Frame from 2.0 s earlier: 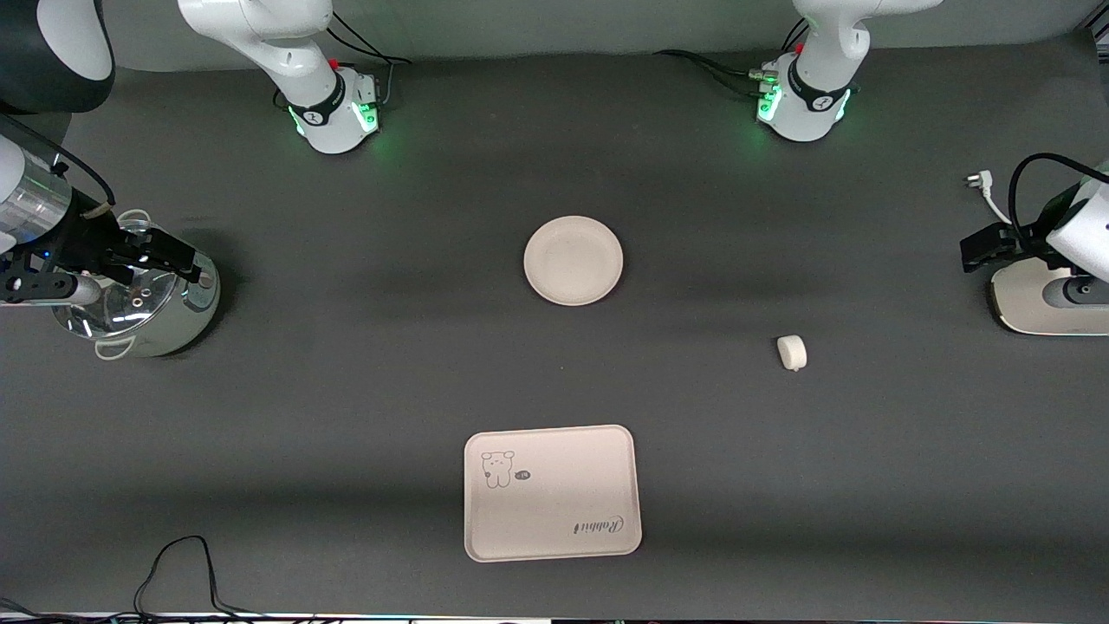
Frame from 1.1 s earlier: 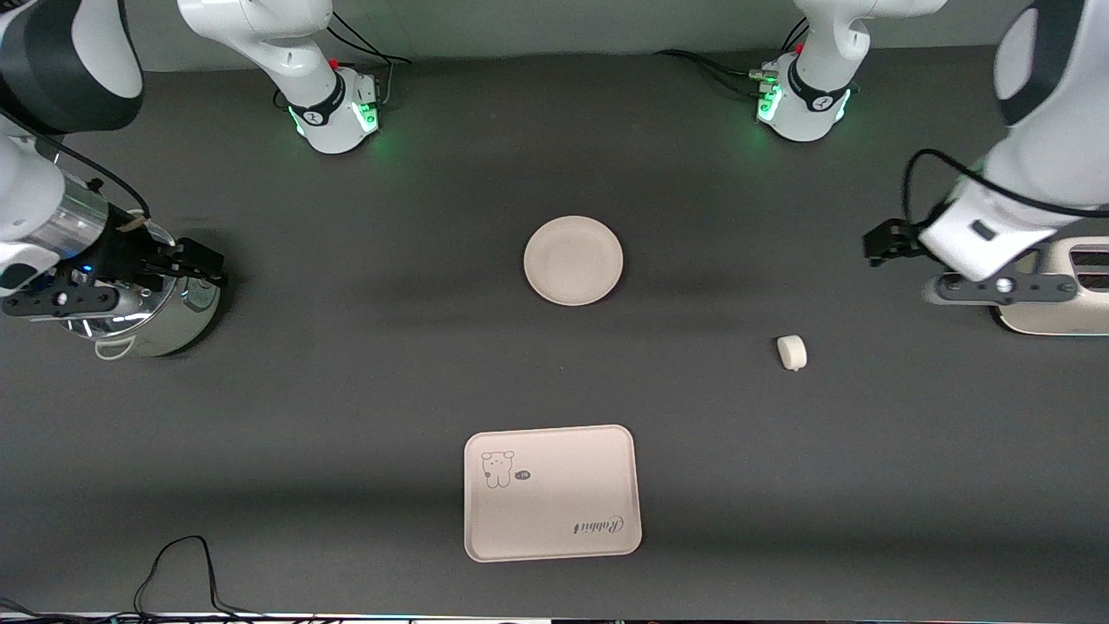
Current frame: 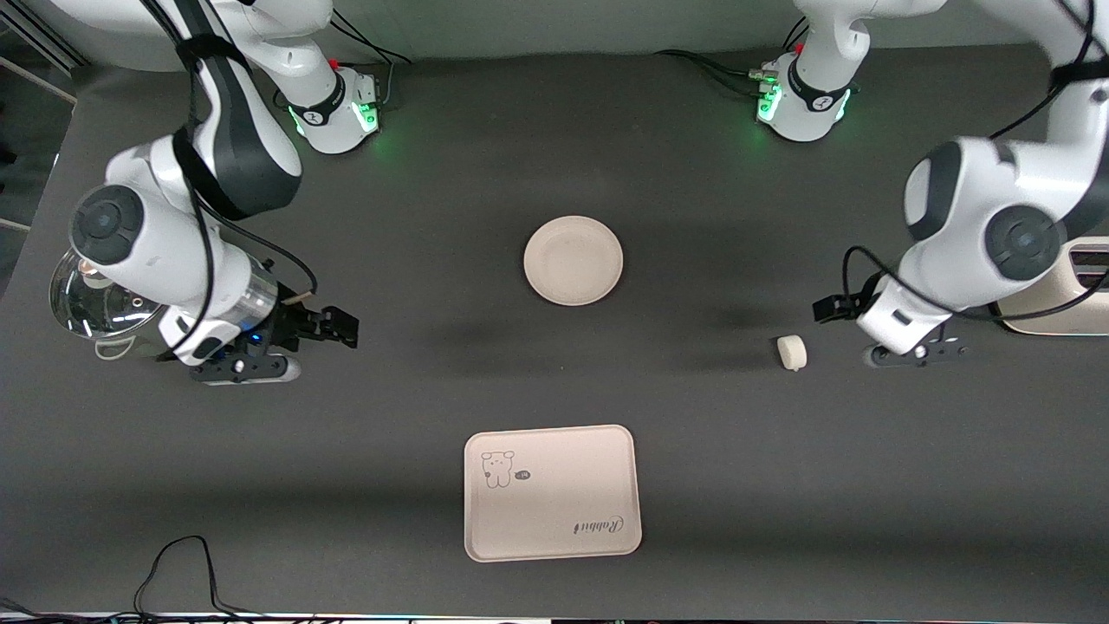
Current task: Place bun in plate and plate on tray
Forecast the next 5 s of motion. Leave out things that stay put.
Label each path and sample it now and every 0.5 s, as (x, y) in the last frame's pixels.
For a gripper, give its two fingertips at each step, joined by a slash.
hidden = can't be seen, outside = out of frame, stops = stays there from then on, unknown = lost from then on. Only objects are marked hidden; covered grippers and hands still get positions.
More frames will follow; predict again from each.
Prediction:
small white bun: (792, 352) (792, 352) (792, 352) (792, 353) (795, 349) (801, 340) (806, 331) (766, 312) (676, 284) (591, 258) hidden
robot's left gripper: (821, 320)/(876, 315) (784, 361)/(831, 357) (774, 369)/(818, 365) (773, 359)/(817, 355) (782, 351)/(807, 348) (789, 350)/(797, 349) (802, 344)/(810, 343) (804, 309)/(814, 309) (681, 271)/(692, 269) (603, 264)/(613, 261) (576, 263)/(585, 260)
robot's right gripper: (301, 348)/(355, 345) (348, 369)/(401, 371) (375, 362)/(427, 364) (417, 341)/(465, 338) (435, 319)/(481, 315) (438, 315)/(484, 312) (442, 312)/(488, 309) (444, 311)/(490, 307) (453, 308)/(499, 303) stops

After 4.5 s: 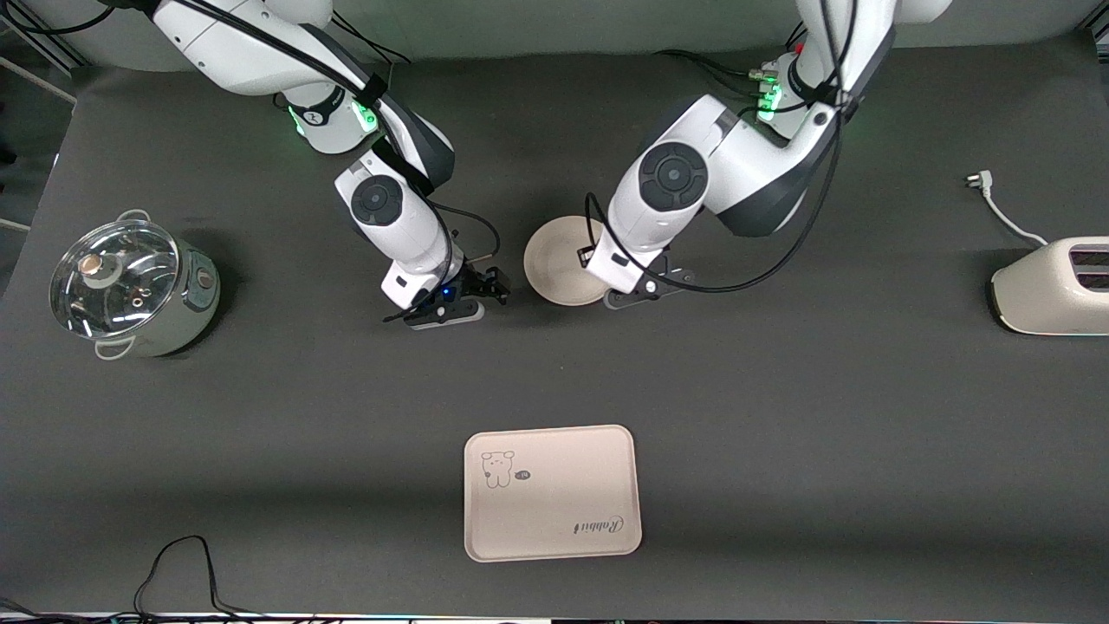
small white bun: (591, 258) hidden hidden hidden hidden (582, 270) (582, 270) (582, 270) (585, 273) (581, 301) (583, 370)
round beige plate: (574, 260) (574, 260) (574, 260) (574, 260) (574, 260) (574, 260) (574, 260) (574, 260) (576, 264) (573, 289) (574, 354)
robot's left gripper: (605, 263)/(615, 260) (577, 263)/(586, 261) (572, 265)/(583, 262) (560, 270)/(601, 258) (632, 293)/(681, 278) (796, 326)/(851, 314) (914, 312)/(976, 300) (921, 296)/(988, 284) (920, 295)/(987, 284) (935, 271)/(1006, 259) (940, 262)/(1014, 251)
robot's right gripper: (457, 309)/(501, 301) (454, 310)/(497, 302) (470, 294)/(512, 285) (476, 289)/(518, 280) (493, 277)/(534, 268) (512, 259)/(552, 248) (502, 268)/(541, 257) (517, 264)/(542, 257) (527, 269)/(529, 268) (523, 290)/(525, 290) (514, 349)/(517, 349)

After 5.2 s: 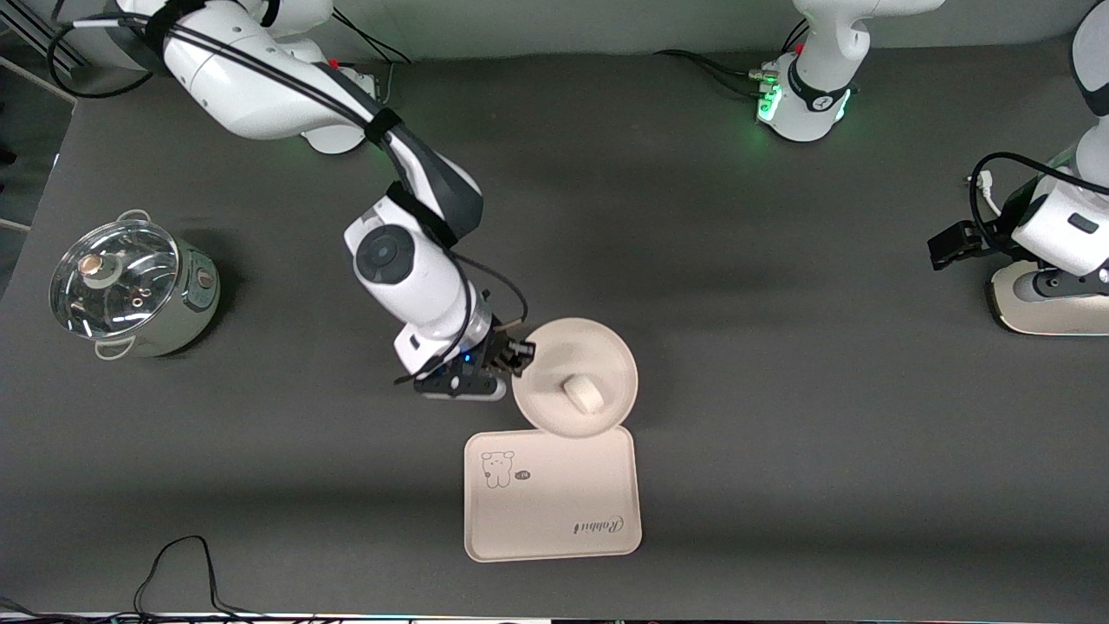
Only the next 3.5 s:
small white bun: (584, 393) (553, 469) (545, 502) (549, 511) (552, 521) stops
round beige plate: (575, 376) (545, 451) (539, 483) (547, 490) (556, 497) stops
robot's left gripper: (938, 263)/(1011, 254) (936, 264)/(1008, 256) (934, 263)/(1006, 256) (935, 264)/(1006, 257) (937, 265)/(1008, 257) (937, 265)/(1008, 257) (940, 255)/(1012, 247) (958, 224)/(1032, 217)
robot's right gripper: (515, 374)/(517, 374) (480, 453)/(482, 453) (487, 479)/(489, 479) (488, 484)/(492, 484) (450, 489)/(486, 489) (334, 472)/(388, 466) (188, 385)/(244, 387) (120, 286)/(180, 287)

